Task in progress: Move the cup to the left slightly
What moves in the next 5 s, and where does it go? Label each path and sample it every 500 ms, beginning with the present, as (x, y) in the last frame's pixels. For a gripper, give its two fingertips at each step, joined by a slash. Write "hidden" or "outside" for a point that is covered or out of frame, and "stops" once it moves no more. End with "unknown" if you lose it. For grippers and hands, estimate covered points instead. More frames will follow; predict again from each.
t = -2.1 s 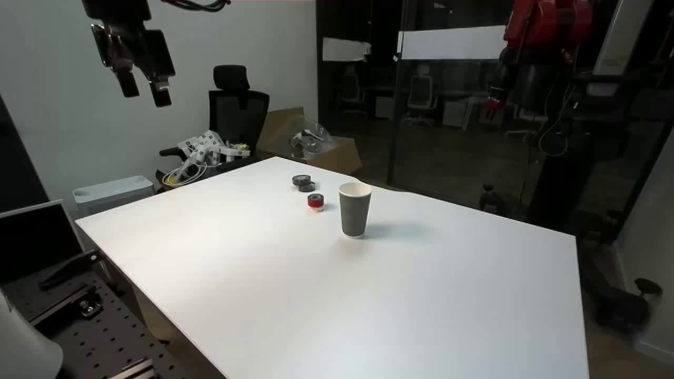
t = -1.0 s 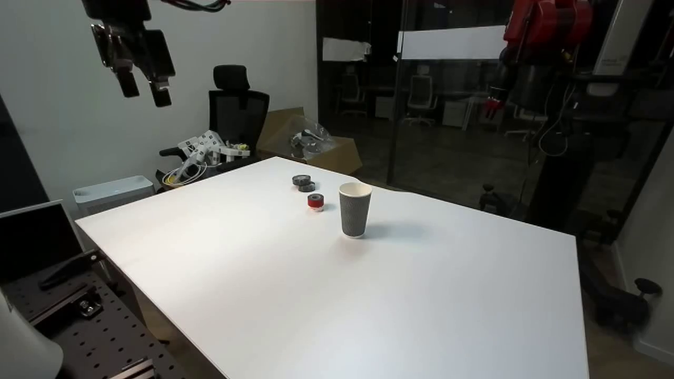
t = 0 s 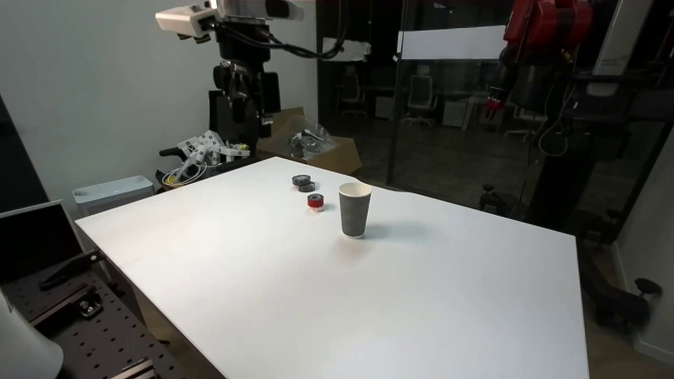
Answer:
gripper: (265, 137)/(241, 124) (265, 138)/(241, 125) (325, 148)/(306, 135) (352, 177)/(338, 163) (363, 181)/(350, 168) (378, 189)/(365, 176) (376, 193)/(363, 180) (370, 192)/(358, 179) (363, 191)/(353, 177) (356, 178)/(348, 163) (347, 182)/(341, 167)

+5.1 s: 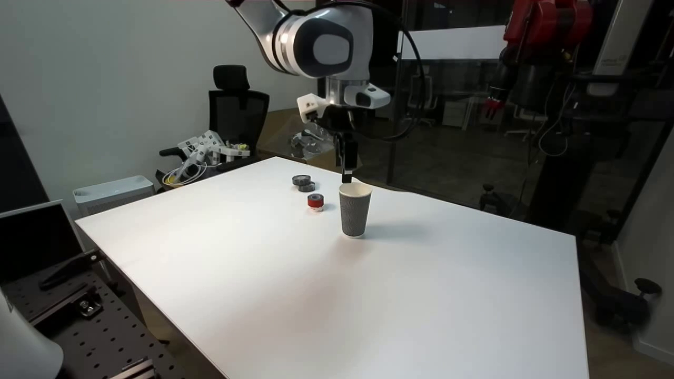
gray paper cup: (355, 210) (355, 210) (355, 210) (355, 210) (355, 210) (355, 210) (354, 209) (350, 207) (346, 205) (335, 204) (317, 205)
gripper: (347, 182)/(340, 166) (360, 192)/(355, 174) (365, 208)/(361, 189) (370, 208)/(365, 191) (367, 200)/(360, 184) (368, 205)/(362, 190) (365, 207)/(363, 200) (363, 205)/(363, 205) (360, 202)/(359, 201) (339, 198)/(338, 197) (320, 200)/(320, 199)

